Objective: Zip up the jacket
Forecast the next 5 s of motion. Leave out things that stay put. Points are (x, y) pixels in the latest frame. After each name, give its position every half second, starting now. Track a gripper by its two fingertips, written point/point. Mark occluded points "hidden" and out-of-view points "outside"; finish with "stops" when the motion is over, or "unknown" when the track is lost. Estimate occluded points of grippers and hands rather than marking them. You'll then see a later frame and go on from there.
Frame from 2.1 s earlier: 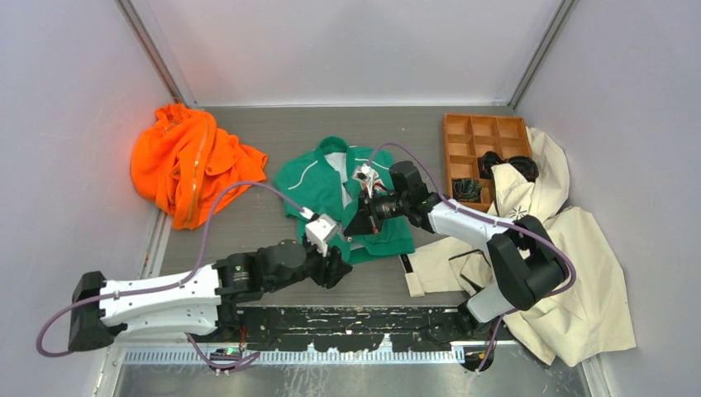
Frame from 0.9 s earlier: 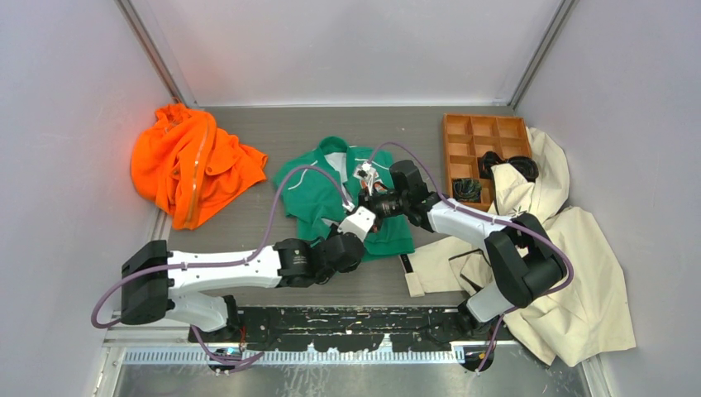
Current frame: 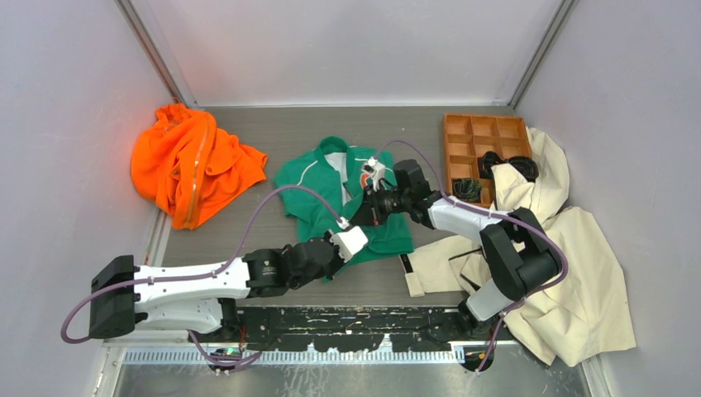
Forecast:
robot's left gripper: (347, 249)/(348, 250) (345, 236)/(353, 243) (344, 235)/(351, 239) (345, 238)/(346, 238) (339, 238)/(340, 238) (342, 240)/(343, 241) (335, 239)/(336, 240) (340, 247)/(341, 248) (324, 241)/(333, 245) (329, 227)/(347, 233) (332, 226)/(342, 230)
robot's right gripper: (350, 223)/(350, 223) (340, 226)/(340, 226) (339, 226)/(339, 226) (340, 226)/(340, 226) (336, 225)/(336, 225) (330, 228)/(330, 228) (334, 224)/(334, 224) (334, 231)/(334, 231) (334, 211)/(334, 211) (330, 216)/(330, 216) (329, 215)/(329, 215)

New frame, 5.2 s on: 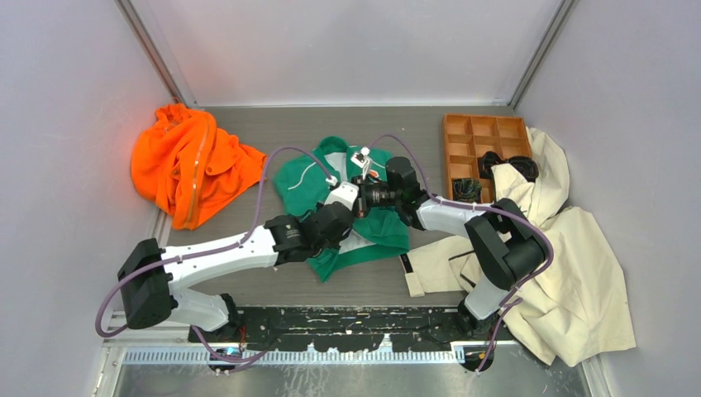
robot's left gripper: (335, 227)/(338, 229) (334, 232)/(335, 233) (332, 231)/(333, 232) (337, 228)/(338, 229) (341, 224)/(343, 227) (310, 242)/(329, 243) (312, 249)/(330, 247) (314, 254)/(328, 263) (315, 252)/(327, 264) (319, 255)/(320, 255) (323, 264)/(330, 273)
robot's right gripper: (329, 215)/(329, 215) (327, 221)/(327, 221) (331, 224)/(331, 224) (337, 219)/(337, 219) (334, 214)/(334, 214) (331, 215)/(331, 215) (330, 236)/(330, 236) (317, 247)/(317, 247) (314, 244)/(314, 244) (313, 243)/(314, 244) (329, 227)/(331, 222)

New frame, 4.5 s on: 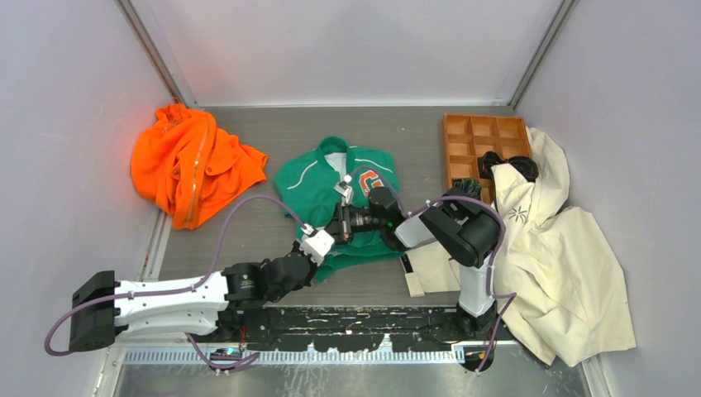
robot's left gripper: (320, 255)/(320, 256) (323, 264)/(331, 274) (295, 233)/(316, 233) (312, 245)/(315, 245) (339, 214)/(340, 214) (349, 199)/(351, 199) (316, 181)/(331, 182) (312, 218)/(325, 220) (340, 210)/(350, 210) (347, 219)/(359, 221) (354, 231)/(356, 231)
robot's right gripper: (313, 243)/(314, 243) (331, 226)/(333, 220) (357, 221)/(367, 208) (354, 238)/(357, 223) (355, 256)/(355, 256) (356, 261)/(356, 258) (378, 245)/(376, 234) (385, 243)/(380, 225) (385, 257)/(389, 236) (387, 251)/(395, 232) (385, 246)/(393, 229)

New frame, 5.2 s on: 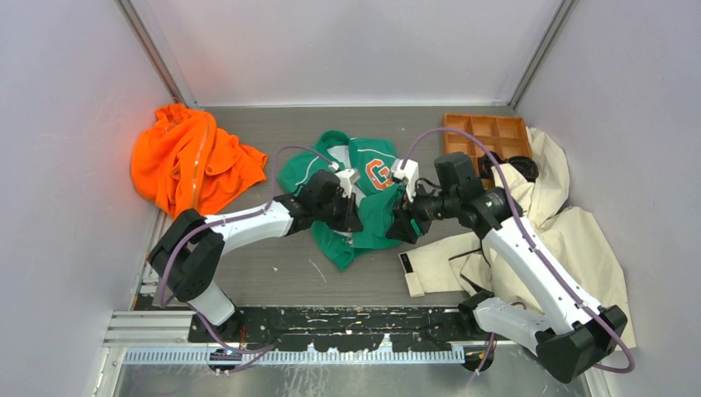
robot's left gripper: (361, 227)/(362, 228) (378, 212)/(379, 213) (382, 209)/(383, 209) (383, 204)/(383, 204) (357, 212)/(366, 221) (361, 222)/(368, 235) (373, 221)/(377, 235) (377, 226)/(377, 227) (373, 224)/(373, 225) (365, 227)/(372, 242) (372, 221)/(380, 236)
robot's right gripper: (387, 235)/(394, 218) (387, 246)/(397, 230) (377, 225)/(388, 213) (378, 218)/(378, 218) (382, 222)/(382, 221) (383, 225)/(383, 225) (383, 226)/(383, 226) (383, 225)/(383, 225) (383, 220)/(384, 220) (384, 224)/(384, 224) (385, 227)/(385, 227)

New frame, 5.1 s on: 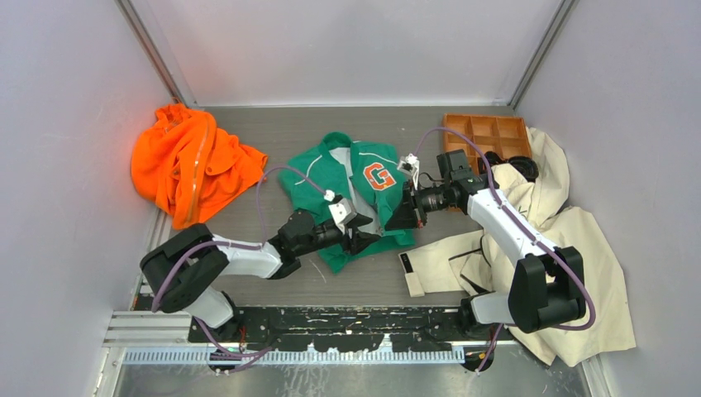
robot's left gripper: (373, 221)/(381, 235) (377, 221)/(382, 232) (376, 219)/(381, 227) (379, 225)/(380, 227) (377, 229)/(377, 230) (374, 231)/(374, 232) (377, 239)/(377, 241) (363, 262)/(367, 275) (341, 236)/(354, 252) (349, 229)/(362, 240) (349, 230)/(362, 240)
robot's right gripper: (385, 227)/(385, 227) (385, 227)/(385, 227) (385, 227)/(385, 226) (384, 226)/(384, 226) (384, 221)/(384, 221) (384, 220)/(384, 220) (385, 223)/(385, 223) (384, 217)/(384, 216) (385, 223)/(385, 223) (397, 245)/(398, 245) (400, 241)/(400, 240)

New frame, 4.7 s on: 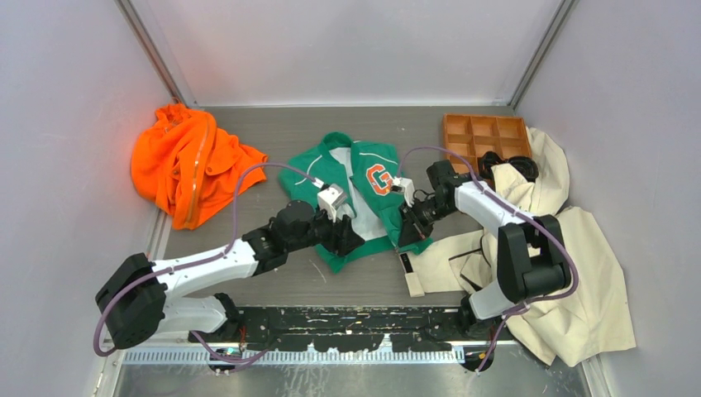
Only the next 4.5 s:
robot's left gripper: (351, 229)/(364, 239) (346, 232)/(359, 242) (340, 227)/(354, 237) (334, 226)/(348, 236) (330, 227)/(344, 237) (330, 228)/(344, 238) (330, 229)/(344, 239) (317, 231)/(334, 239) (320, 232)/(335, 237) (326, 238)/(329, 239)
robot's right gripper: (399, 244)/(400, 244) (400, 233)/(401, 233) (399, 229)/(402, 227) (399, 228)/(406, 223) (400, 232)/(408, 225) (399, 235)/(406, 226) (398, 239)/(405, 230) (398, 242)/(403, 231) (394, 242)/(399, 232) (376, 236)/(381, 226)

